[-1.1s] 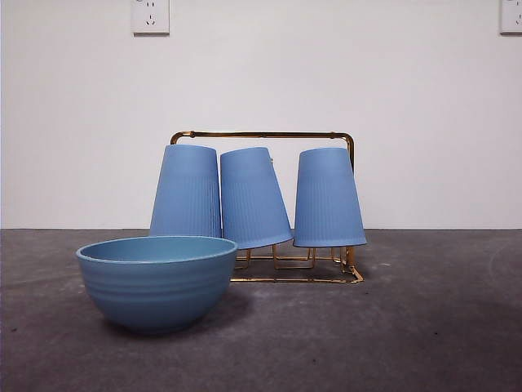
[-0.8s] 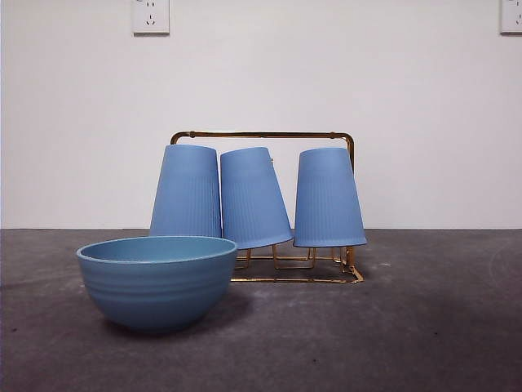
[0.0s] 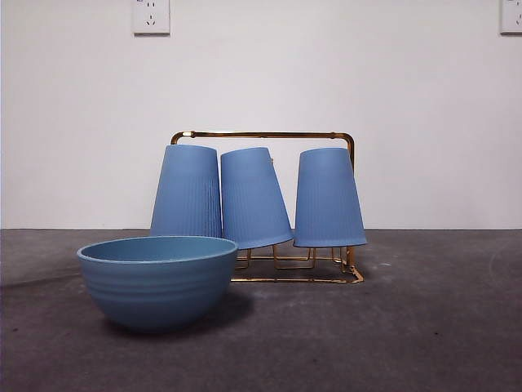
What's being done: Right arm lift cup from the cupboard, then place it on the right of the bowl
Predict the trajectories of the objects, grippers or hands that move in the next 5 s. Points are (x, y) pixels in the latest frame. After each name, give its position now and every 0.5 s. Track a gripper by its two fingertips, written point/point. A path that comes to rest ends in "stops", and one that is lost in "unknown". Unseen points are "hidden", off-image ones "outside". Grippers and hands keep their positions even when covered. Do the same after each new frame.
blue ribbed cup: (329, 199) (329, 199) (329, 199) (329, 199) (329, 199) (329, 199) (329, 199) (329, 199) (331, 199) (331, 186) (331, 151)
black gripper: outside outside outside outside (424, 0)/(470, 8) (371, 41)/(426, 53) (291, 103)/(361, 120) (291, 152)/(359, 160) (301, 173)/(355, 175) (303, 160)/(355, 159) (305, 124)/(357, 126)

